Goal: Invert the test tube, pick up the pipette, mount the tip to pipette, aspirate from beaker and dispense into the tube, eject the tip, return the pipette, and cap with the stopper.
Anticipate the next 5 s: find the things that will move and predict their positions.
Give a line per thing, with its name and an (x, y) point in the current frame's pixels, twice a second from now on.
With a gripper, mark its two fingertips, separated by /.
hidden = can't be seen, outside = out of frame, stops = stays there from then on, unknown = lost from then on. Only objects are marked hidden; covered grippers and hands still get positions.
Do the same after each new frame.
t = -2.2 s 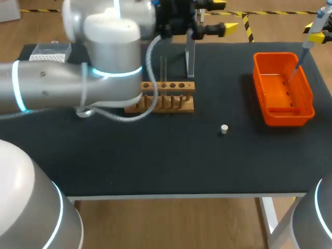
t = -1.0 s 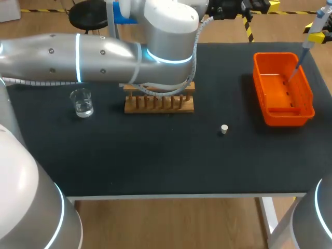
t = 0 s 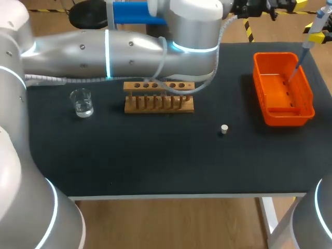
clear pipette tip: (293, 74) (293, 74) (293, 74) (293, 74) (293, 75) (292, 77) (270, 103) hidden hidden hidden hidden
robot's left gripper: (308, 1)/(308, 1) (318, 1)/(318, 1) (323, 4)/(323, 4) (325, 4)/(325, 4) (326, 7)/(326, 7) (325, 10)/(325, 10) (322, 14)/(322, 14) (321, 3)/(321, 3) outside outside outside/(278, 13)

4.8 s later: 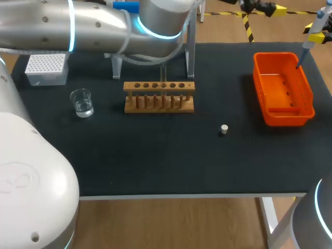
grey and blue pipette: (315, 32) (315, 32) (315, 32) (315, 32) (315, 32) (315, 32) (315, 32) (311, 34) (294, 42) (264, 48) (235, 54)
robot's left gripper: outside/(286, 8) (258, 8)/(266, 28) (234, 27)/(243, 47) (208, 35)/(217, 55) (189, 35)/(197, 56) (184, 38)/(192, 58) stops
robot's right gripper: (307, 36)/(303, 31) (307, 36)/(303, 31) (307, 36)/(303, 31) (307, 36)/(303, 31) (307, 36)/(303, 31) (307, 36)/(303, 31) (307, 36)/(303, 31) (304, 38)/(300, 33) (285, 47)/(281, 42) (252, 60)/(249, 55) (224, 61)/(222, 55)

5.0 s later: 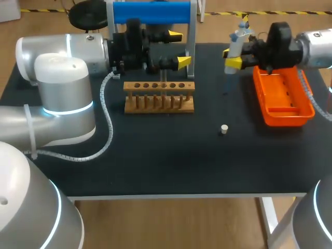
grey and blue pipette: (235, 54) (213, 62) (197, 61) (188, 57) (184, 58) stops
robot's left gripper: (183, 37)/(191, 57) (183, 37)/(190, 57) (183, 37)/(190, 57) (183, 37)/(190, 57) (183, 37)/(190, 57) (186, 45)/(188, 50) stops
robot's right gripper: (224, 61)/(222, 55) (203, 68)/(201, 62) (187, 67)/(185, 62) (178, 65)/(176, 59) (173, 66)/(171, 60) (172, 66)/(170, 60) (172, 68)/(169, 59) (189, 70)/(182, 51) (205, 52)/(205, 34) (190, 35)/(193, 18) (181, 29)/(187, 14)

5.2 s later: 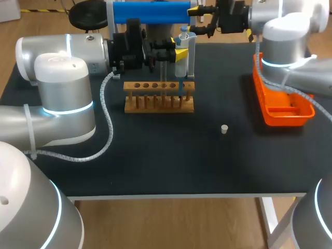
grey and blue pipette: (182, 58) (182, 58) (182, 58) (181, 57) (179, 57) (170, 57) (135, 54) (109, 46) (107, 32) (114, 24) (124, 19)
robot's left gripper: (186, 44)/(188, 50) (186, 44)/(188, 50) (186, 44)/(188, 50) (186, 44)/(188, 50) (186, 44)/(188, 50) (175, 44)/(177, 49) (133, 42)/(138, 47) (106, 31)/(111, 35) (105, 18)/(110, 21) (113, 10)/(118, 12) (123, 5)/(129, 7)
robot's right gripper: (179, 29)/(185, 14) (175, 32)/(182, 17) (170, 30)/(178, 15) (167, 28)/(174, 13) stops

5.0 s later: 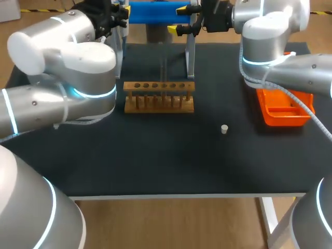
robot's left gripper: (123, 5)/(129, 7) (124, 5)/(130, 7) (123, 7)/(129, 8) (120, 7)/(126, 8) (121, 7)/(127, 7) (121, 9)/(127, 9) (121, 11)/(127, 11) (118, 12)/(131, 12) (115, 7)/(138, 8) outside outside/(149, 3)

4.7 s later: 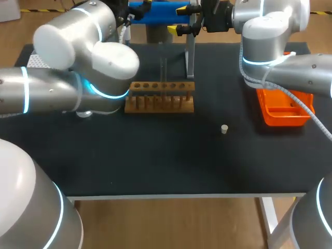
robot's left gripper: outside outside/(149, 8) (139, 16)/(149, 34) (149, 34)/(150, 51) (154, 43)/(157, 60) (159, 50)/(164, 67) (163, 53)/(167, 70) (165, 58)/(171, 75) (169, 60)/(174, 78) (170, 64)/(175, 81) (171, 64)/(176, 81)

